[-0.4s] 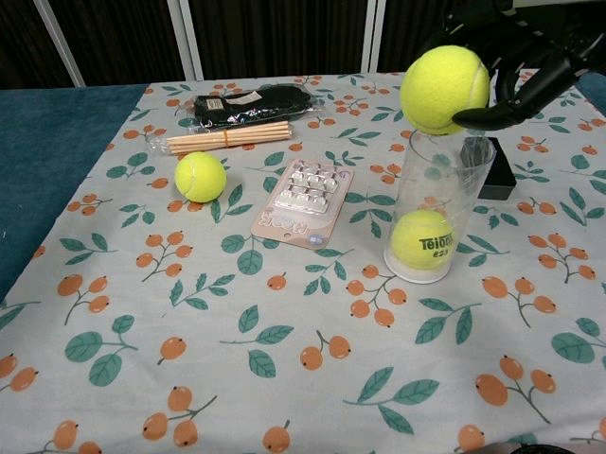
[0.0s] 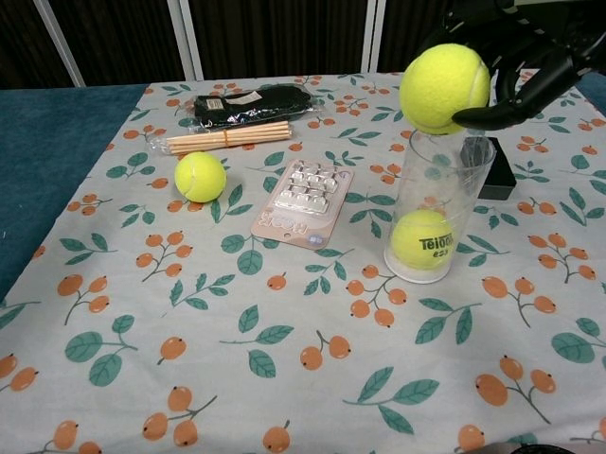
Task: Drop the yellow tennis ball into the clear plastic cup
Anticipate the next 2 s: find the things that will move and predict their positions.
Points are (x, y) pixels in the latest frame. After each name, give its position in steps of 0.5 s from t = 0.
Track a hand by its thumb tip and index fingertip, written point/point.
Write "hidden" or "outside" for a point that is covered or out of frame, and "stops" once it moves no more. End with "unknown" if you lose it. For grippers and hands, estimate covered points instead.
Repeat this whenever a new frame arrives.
yellow tennis ball: (444, 89) (456, 92) (441, 155) (433, 193) (435, 193)
black five-fingered robot hand: (455, 117)/(418, 64) (466, 120)/(429, 65) (477, 132)/(428, 59) (483, 139)/(427, 55) outside

